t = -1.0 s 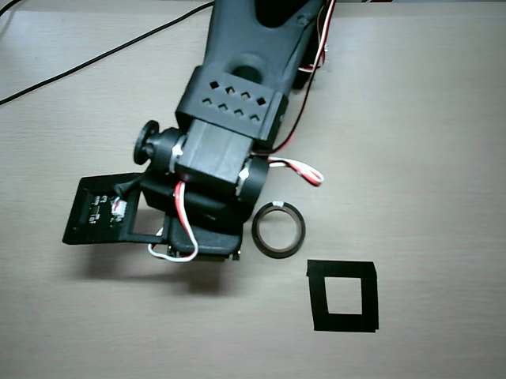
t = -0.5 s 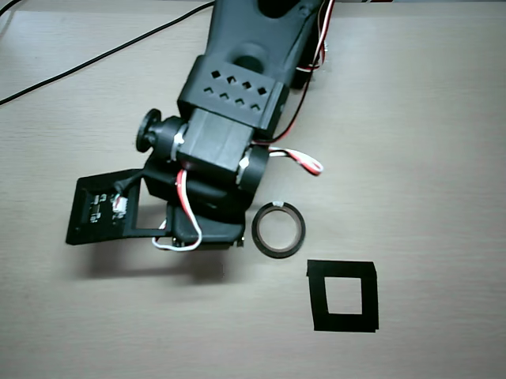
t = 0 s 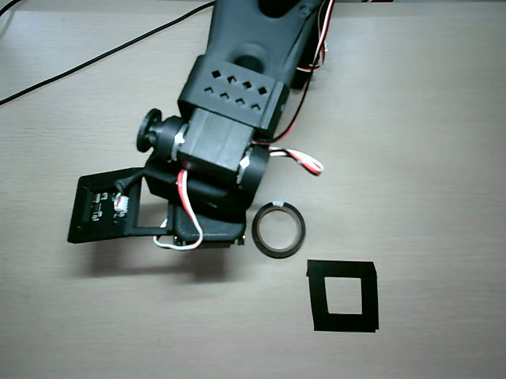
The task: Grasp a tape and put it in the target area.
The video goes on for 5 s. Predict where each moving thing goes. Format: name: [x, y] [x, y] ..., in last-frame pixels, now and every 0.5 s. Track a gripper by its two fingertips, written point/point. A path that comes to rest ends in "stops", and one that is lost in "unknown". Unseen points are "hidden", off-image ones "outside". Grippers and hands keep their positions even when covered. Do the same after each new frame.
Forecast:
black tape roll: [278, 230] [278, 230] [278, 230] [278, 230] [278, 230] [283, 228] [297, 232] [328, 266] hidden hidden hidden
robot gripper: [220, 215]/[220, 243] [218, 213]/[217, 242] [241, 190]/[245, 217] [271, 176]/[281, 201] [273, 189]/[284, 214] [278, 199]/[285, 215] [289, 204]/[295, 215] [316, 241]/[323, 250] [328, 266]/[336, 275] [332, 274]/[343, 287] [334, 274]/[350, 293]

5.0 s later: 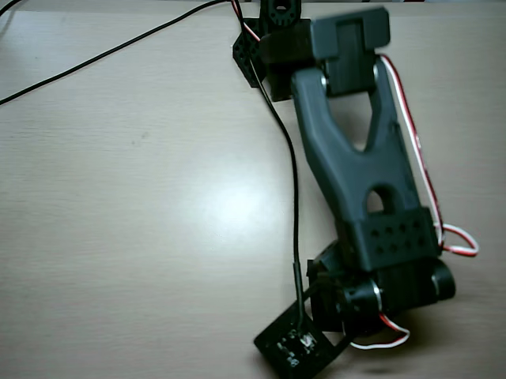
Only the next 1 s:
robot gripper: [334, 274]/[350, 293] [251, 241]/[263, 272] [219, 235]/[227, 265]

